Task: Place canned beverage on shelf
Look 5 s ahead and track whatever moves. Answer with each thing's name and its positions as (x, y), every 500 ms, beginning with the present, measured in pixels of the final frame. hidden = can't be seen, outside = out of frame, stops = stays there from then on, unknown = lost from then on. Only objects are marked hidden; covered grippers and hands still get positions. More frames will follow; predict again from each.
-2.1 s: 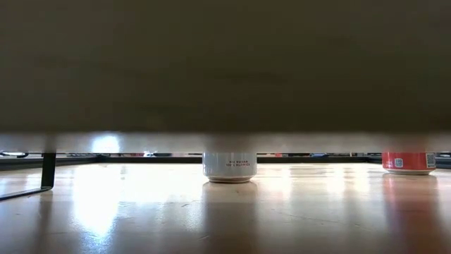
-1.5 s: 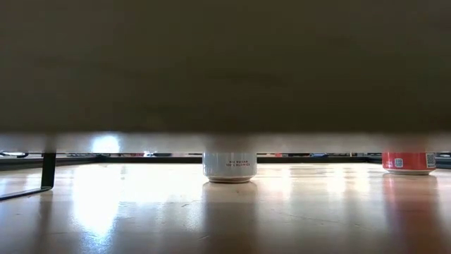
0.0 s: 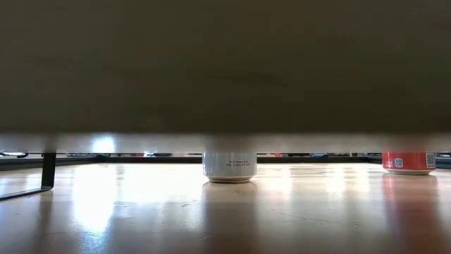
silver soda can: (230, 133) (230, 133) (230, 133) (230, 133) (230, 133) (239, 115) hidden hidden hidden hidden hidden

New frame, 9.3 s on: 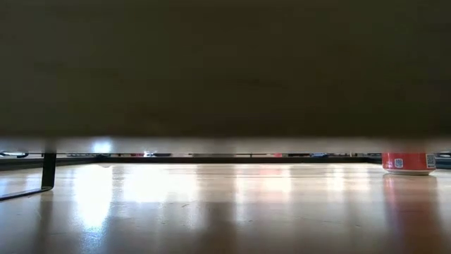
red soda can: (407, 137) (407, 137) (407, 137) (394, 136) (380, 135) (321, 125) (270, 121) hidden hidden hidden hidden

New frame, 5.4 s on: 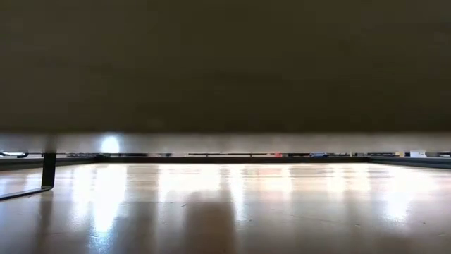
red soda can: hidden (222, 135) (218, 135) (213, 135) stops

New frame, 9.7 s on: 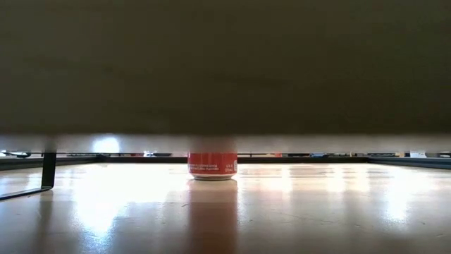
wooden shelf with black metal legs: (225, 76) (225, 76) (225, 76) (213, 75) (203, 75) stops

